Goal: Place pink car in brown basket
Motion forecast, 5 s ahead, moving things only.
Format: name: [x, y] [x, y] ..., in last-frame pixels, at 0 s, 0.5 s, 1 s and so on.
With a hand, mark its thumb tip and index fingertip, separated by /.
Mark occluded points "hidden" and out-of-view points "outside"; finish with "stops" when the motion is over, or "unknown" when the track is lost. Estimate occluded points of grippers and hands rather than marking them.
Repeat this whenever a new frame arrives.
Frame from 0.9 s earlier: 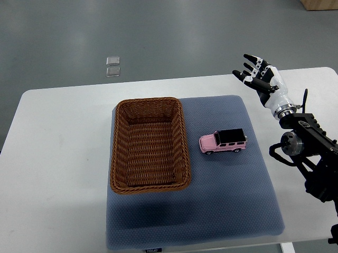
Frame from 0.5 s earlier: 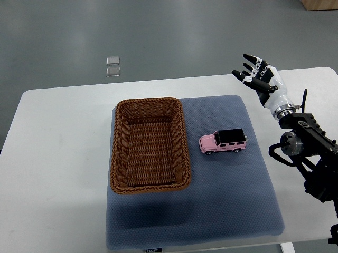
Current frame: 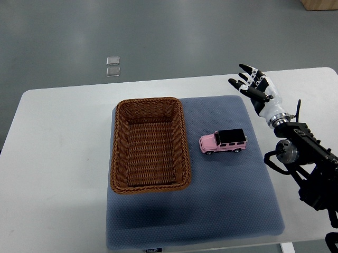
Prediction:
pink toy car with black roof: [223, 141] [223, 141] [223, 141] [223, 141] [223, 141] [223, 141] [227, 139] [224, 123] [199, 103] [156, 130] [151, 138]
black and white robot hand: [229, 81]/[240, 65] [230, 80]/[240, 65] [228, 83]/[237, 65] [227, 98]/[231, 68] [231, 141]/[212, 118] [229, 153]/[214, 132] [230, 148]/[217, 129] [225, 133]/[215, 114] [202, 113]/[190, 92] [163, 136]/[147, 116] [164, 135]/[146, 115]

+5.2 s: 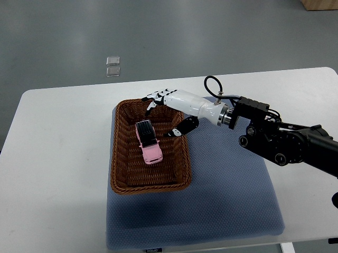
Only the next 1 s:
black and white robot hand: [164, 135]/[146, 114] [203, 79]/[207, 52] [232, 79]/[244, 62]

